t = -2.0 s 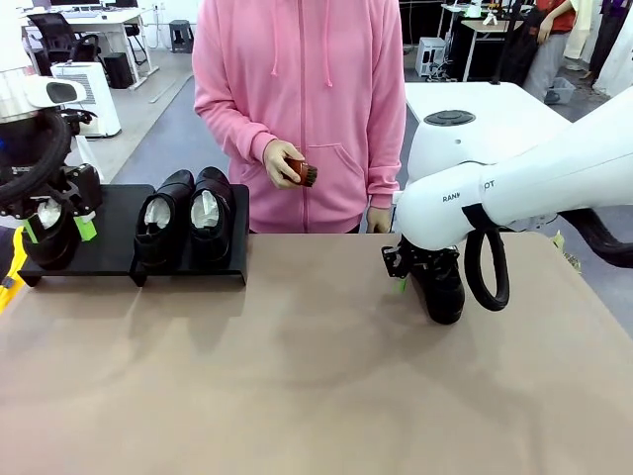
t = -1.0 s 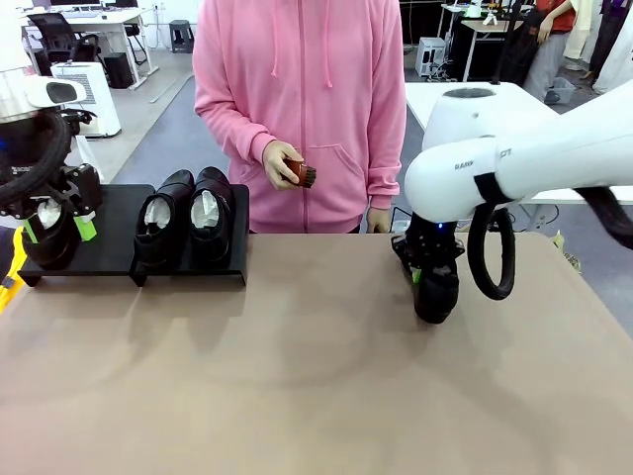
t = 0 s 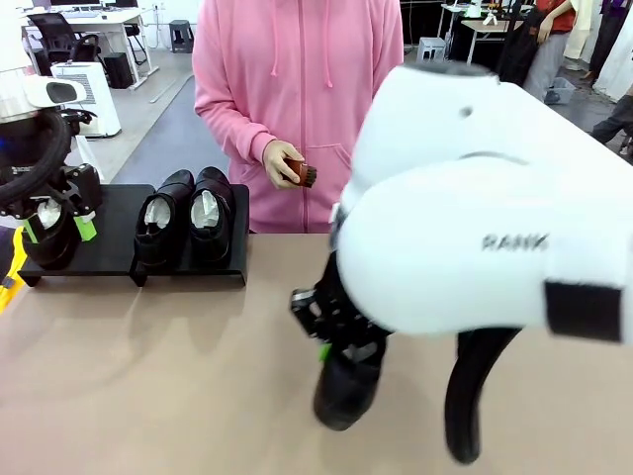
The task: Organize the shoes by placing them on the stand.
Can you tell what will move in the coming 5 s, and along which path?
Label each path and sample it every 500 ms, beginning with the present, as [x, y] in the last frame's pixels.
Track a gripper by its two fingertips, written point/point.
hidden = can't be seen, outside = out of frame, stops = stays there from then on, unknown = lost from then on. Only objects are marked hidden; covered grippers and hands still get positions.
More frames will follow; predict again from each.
black leather shoe: [351, 352] [306, 356] [308, 364] [311, 370] stops
robot's left gripper: [86, 237]/[42, 238] [86, 237]/[42, 238] [86, 237]/[42, 238] [86, 237]/[42, 238] [86, 237]/[42, 238] [86, 237]/[42, 238] [120, 267]/[76, 267] [207, 341]/[158, 359] [283, 345]/[235, 360] [304, 383]/[258, 392] [303, 392]/[266, 400]
robot's right gripper: [330, 354]/[327, 353] [285, 366]/[283, 366] [300, 367]/[287, 366] [306, 351]/[264, 342] [327, 345]/[267, 330] [318, 350]/[259, 334] [353, 328]/[297, 306] [488, 305]/[438, 273] [469, 308]/[418, 278] stops

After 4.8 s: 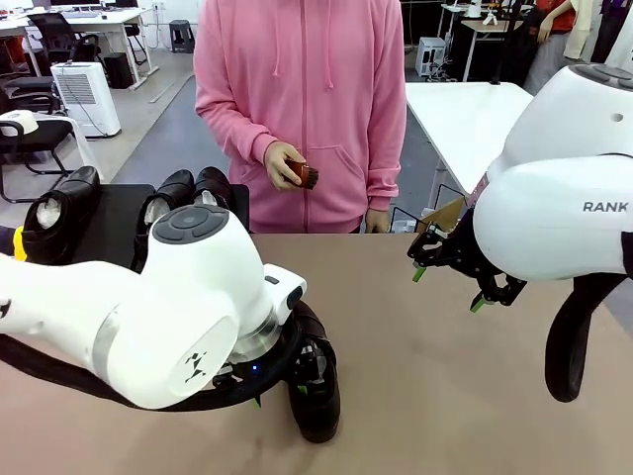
black leather shoe: [310, 370] [307, 370] [275, 321] [235, 261] [195, 200] [111, 164] [95, 163] [104, 190] [109, 208] [108, 213] [108, 218]
robot's left gripper: [303, 391]/[261, 400] [299, 393]/[279, 397] [292, 394]/[289, 395] [249, 351]/[246, 351] [156, 218]/[154, 218] [75, 181]/[72, 181] [67, 188]/[65, 188] [76, 217]/[73, 217] [84, 225]/[82, 225] [87, 227]/[84, 228] [90, 222]/[69, 222]

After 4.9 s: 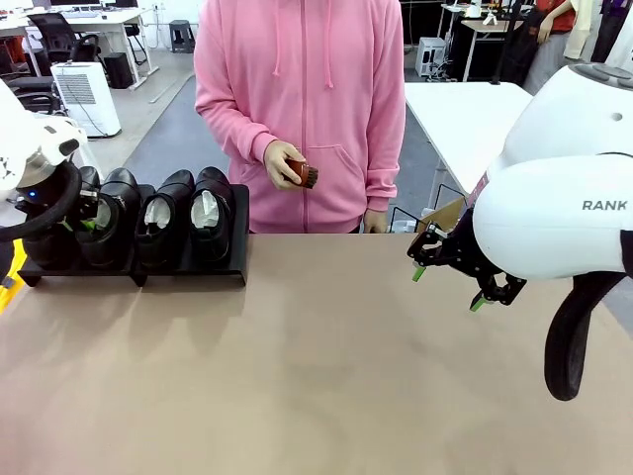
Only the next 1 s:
robot's left gripper: [89, 224]/[72, 224] [84, 209]/[61, 210] [70, 204]/[45, 205]

